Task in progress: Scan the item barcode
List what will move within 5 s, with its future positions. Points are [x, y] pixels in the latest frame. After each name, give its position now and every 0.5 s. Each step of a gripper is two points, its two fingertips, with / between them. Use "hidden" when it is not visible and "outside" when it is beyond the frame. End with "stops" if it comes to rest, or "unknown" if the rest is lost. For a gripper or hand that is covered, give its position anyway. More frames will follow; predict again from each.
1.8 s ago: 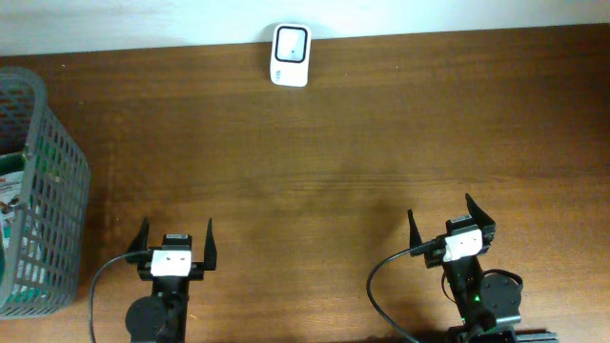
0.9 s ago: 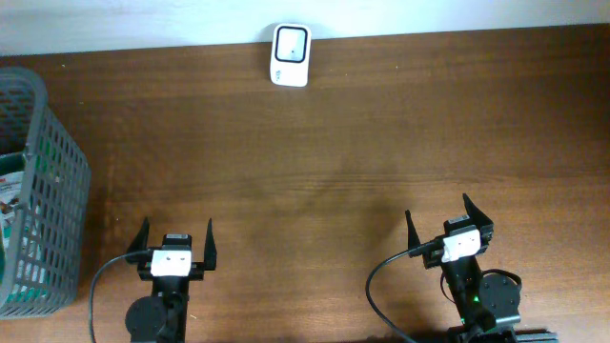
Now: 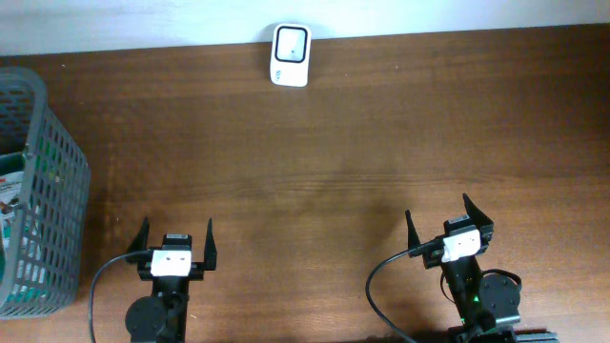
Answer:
left gripper: [147, 217]/[211, 218] [147, 217]/[211, 218] [147, 217]/[211, 218] [145, 216]/[210, 217] [135, 205]/[204, 205] [219, 143]/[205, 183] [177, 95]/[168, 139] outside [17, 183]/[8, 221] [9, 196]/[16, 213] [9, 198]/[17, 211]

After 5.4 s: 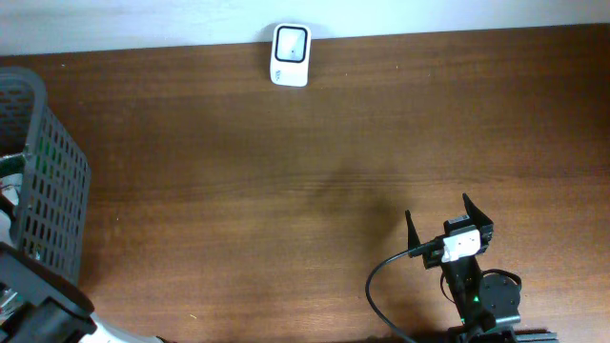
green 3M packet: [6, 208] hidden [17, 195] [16, 195] [8, 194] [75, 172] [202, 134] [242, 182] [238, 192] stops
left gripper: [10, 198]/[17, 210] outside outside [8, 181]/[19, 183] outside outside [201, 151]/[216, 151] [246, 193]/[267, 193] [253, 146]/[287, 143] outside outside

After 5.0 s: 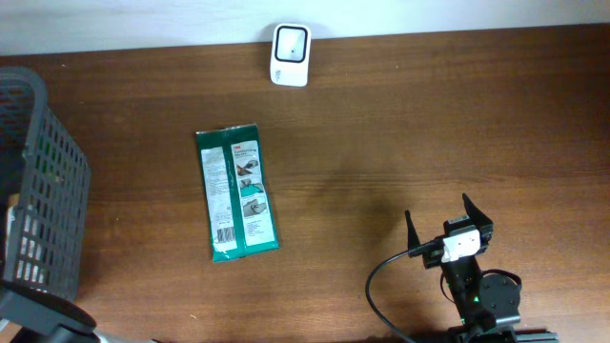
white tube with gold cap: [24, 240] [24, 240] hidden hidden [119, 115] [287, 168] [302, 190] [308, 198] stops
left gripper: outside [4, 227]/[32, 229] outside outside [132, 160]/[151, 156] [279, 175]/[301, 176] [295, 190]/[324, 194] outside outside [4, 152]/[23, 145] [24, 168]/[52, 151]

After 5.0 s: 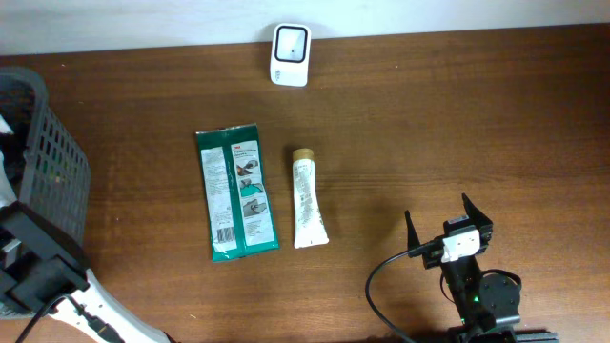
jar with green lid: [48, 162] hidden hidden hidden [335, 160] [349, 170] [350, 172] [335, 163] stops
left gripper: [24, 168]/[52, 151] [20, 163]/[47, 152] outside outside [321, 157]/[352, 162] [336, 170]/[368, 176] [312, 152]/[343, 155] [246, 99]/[274, 95] outside outside outside

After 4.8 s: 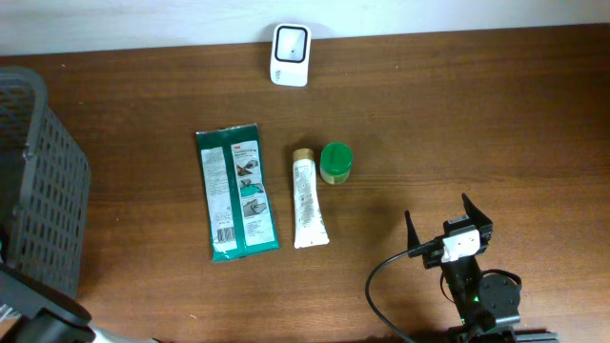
left gripper: outside outside outside [195, 177]/[213, 174] [272, 193]/[291, 195] [274, 201]/[295, 203] [202, 116]/[226, 109] outside [0, 248]/[15, 244] [0, 242]/[15, 239] [44, 181]/[65, 191]

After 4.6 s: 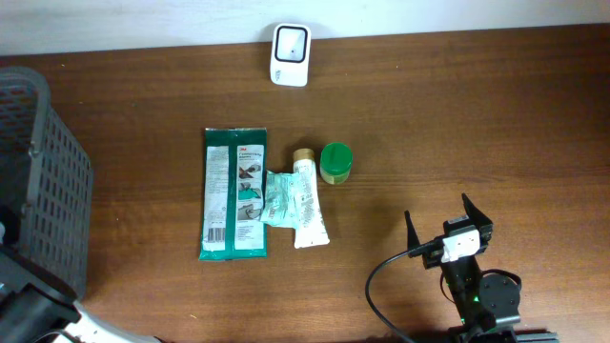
orange tissue pack: hidden hidden [122, 124] [216, 160] [311, 196] [349, 211] stops
left gripper: [0, 240]/[15, 238] [55, 166]/[77, 179] [117, 125]/[139, 148] [191, 134]/[201, 162] [264, 142]/[262, 176] [267, 144]/[261, 180] [222, 140]/[218, 178] [213, 139]/[210, 177] stops
right gripper: [407, 211]/[464, 193] [407, 211]/[464, 193] [407, 211]/[464, 193] [407, 211]/[464, 193] [407, 211]/[464, 193] [407, 211]/[464, 193] [407, 211]/[464, 193] [407, 211]/[464, 193] [407, 211]/[464, 193] [394, 219]/[448, 192] [370, 221]/[378, 209]

